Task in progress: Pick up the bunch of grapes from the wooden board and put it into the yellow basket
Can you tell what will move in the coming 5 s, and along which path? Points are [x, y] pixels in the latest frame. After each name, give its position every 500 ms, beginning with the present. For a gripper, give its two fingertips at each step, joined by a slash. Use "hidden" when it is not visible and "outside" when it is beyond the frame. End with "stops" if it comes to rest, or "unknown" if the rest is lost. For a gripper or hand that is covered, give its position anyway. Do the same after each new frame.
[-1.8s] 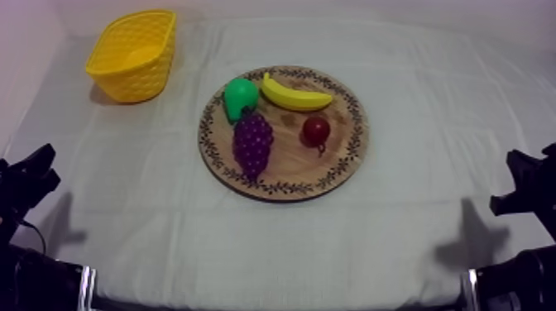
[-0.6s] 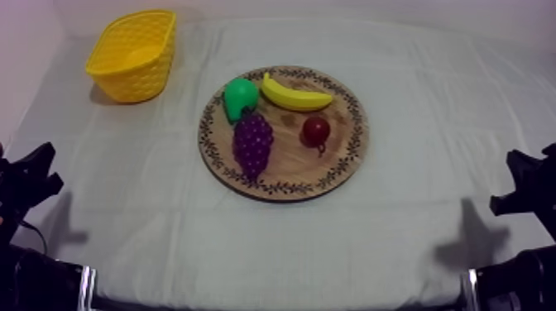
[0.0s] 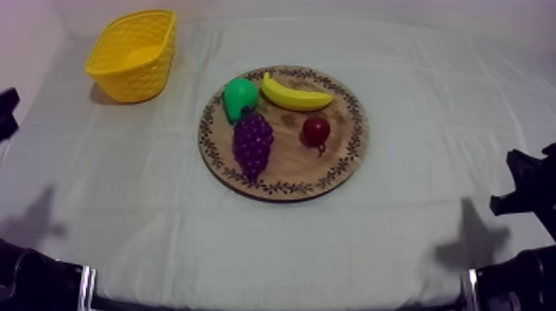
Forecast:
robot's left gripper: [18, 107]/[18, 107] [8, 10]/[8, 10] outside outside [209, 28]/[209, 28] [233, 54]/[233, 54] [237, 63]/[237, 63] [235, 69]/[258, 71] [209, 82]/[277, 81] [203, 111]/[268, 113] [218, 129]/[277, 136]

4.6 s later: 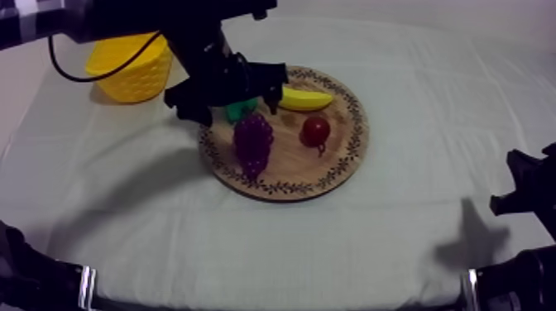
purple bunch of grapes: [253, 144] [253, 144] [253, 144] [253, 145] [254, 146] [237, 137] [215, 126] [161, 107] [110, 70] [97, 40] [114, 35]
robot's left gripper: [205, 115]/[269, 119] [222, 132]/[279, 139] [227, 133]/[278, 141] [229, 133]/[273, 141] [234, 135]/[272, 143] [233, 138]/[275, 147] [205, 117]/[252, 121] [140, 104]/[185, 99] [86, 72]/[126, 61] [74, 35]/[110, 23] [99, 24]/[132, 15]

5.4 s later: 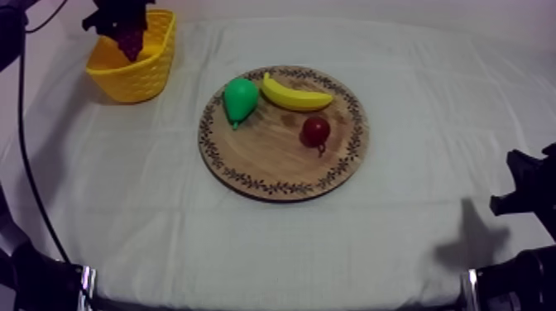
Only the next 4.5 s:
purple bunch of grapes: [129, 36] [136, 54] [141, 61] stops
robot's left gripper: [117, 39]/[148, 31] [120, 44]/[151, 37] [116, 44]/[158, 36] [116, 41]/[146, 34] [115, 53]/[122, 51] [77, 97]/[77, 97] [46, 133]/[46, 133] [41, 147]/[41, 147] [49, 162]/[49, 162] [48, 158]/[48, 158]

